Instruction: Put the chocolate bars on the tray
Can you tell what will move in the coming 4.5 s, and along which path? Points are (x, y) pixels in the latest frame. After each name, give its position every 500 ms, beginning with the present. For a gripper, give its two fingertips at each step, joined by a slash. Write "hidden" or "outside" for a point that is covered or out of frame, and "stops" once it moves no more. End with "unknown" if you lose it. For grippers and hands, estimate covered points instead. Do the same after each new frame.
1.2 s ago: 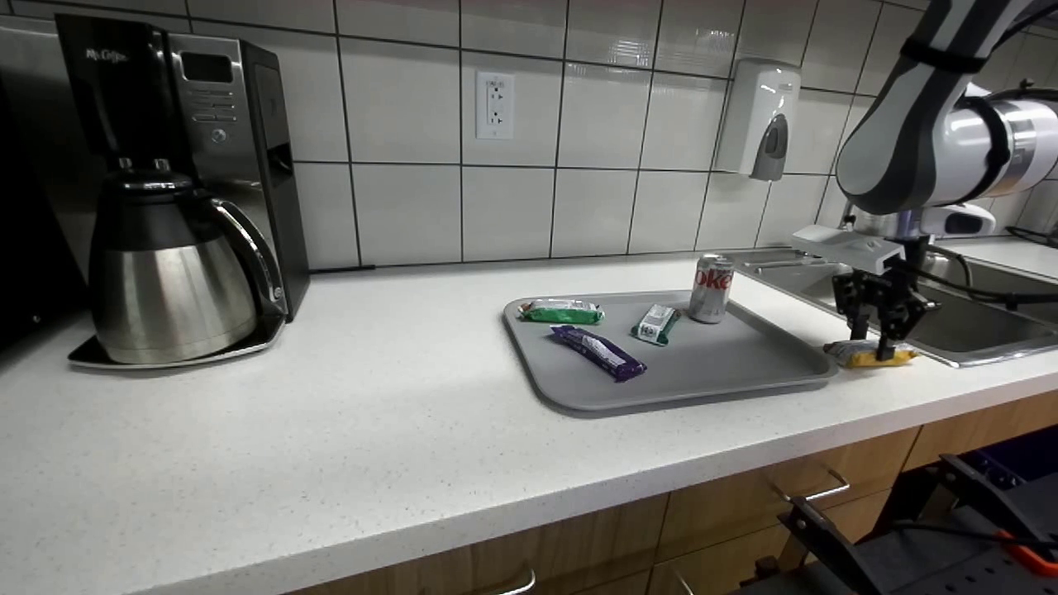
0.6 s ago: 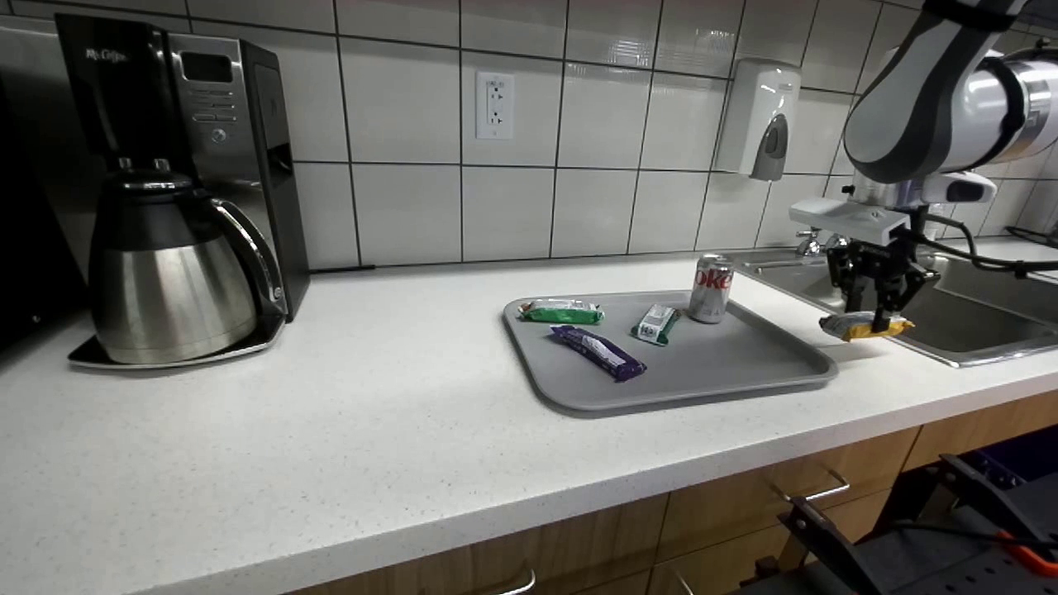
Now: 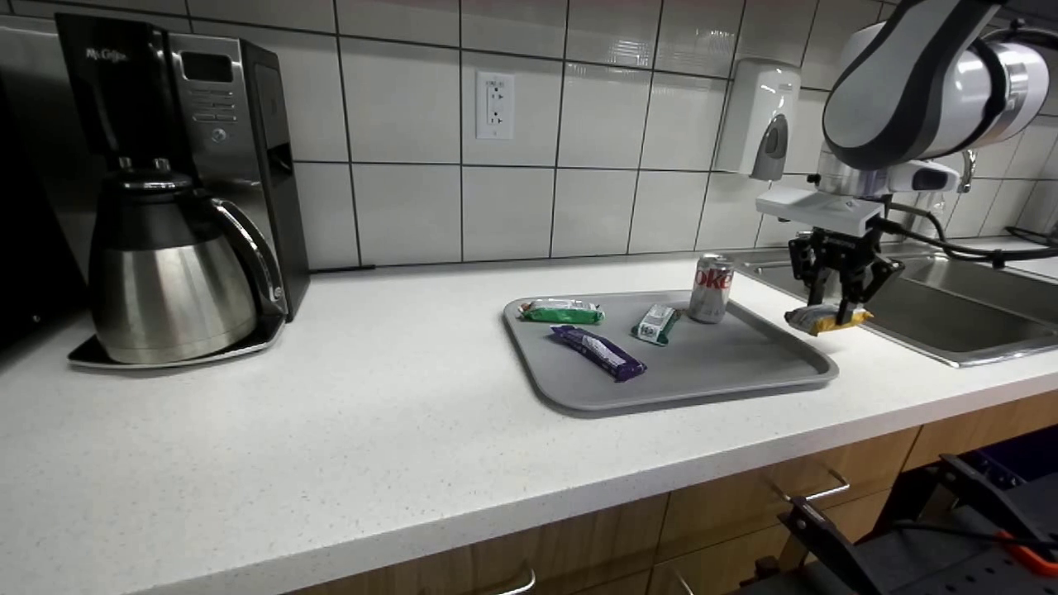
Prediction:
yellow and silver snack bar: (828, 319) (802, 328) (776, 338) (758, 346) (757, 351) stops
gripper: (841, 322)/(814, 312) (805, 330)/(778, 320) (777, 342)/(751, 332) (773, 347)/(746, 336) (785, 348)/(736, 329) (801, 341)/(737, 319) (825, 320)/(749, 304) (820, 298)/(740, 288) (835, 286)/(752, 282) (843, 279)/(760, 277)

